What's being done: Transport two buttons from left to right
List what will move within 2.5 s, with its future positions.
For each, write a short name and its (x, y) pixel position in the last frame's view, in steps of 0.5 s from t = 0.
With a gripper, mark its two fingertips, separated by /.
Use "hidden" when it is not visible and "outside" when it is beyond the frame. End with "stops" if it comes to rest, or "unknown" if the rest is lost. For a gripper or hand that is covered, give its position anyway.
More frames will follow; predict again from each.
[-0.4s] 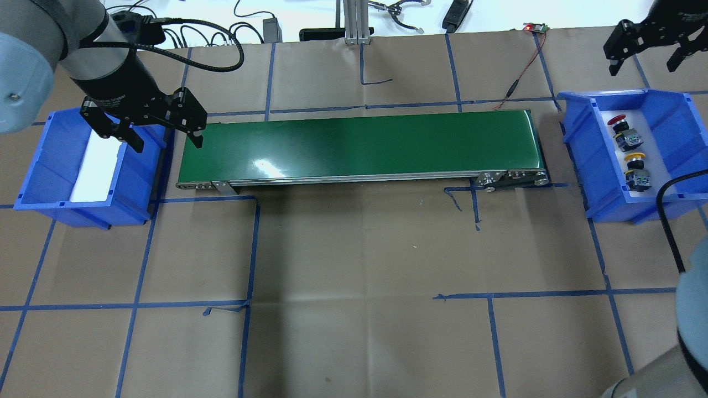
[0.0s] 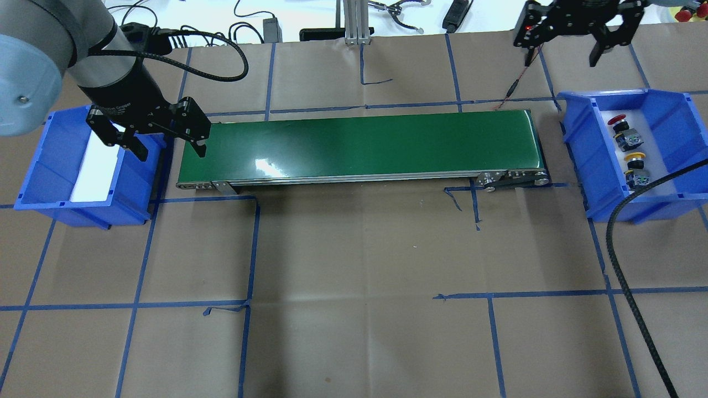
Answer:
robot's right gripper: (530, 61)/(590, 61) (479, 85)/(545, 86) (487, 122)/(549, 126) (479, 116)/(539, 121) stops

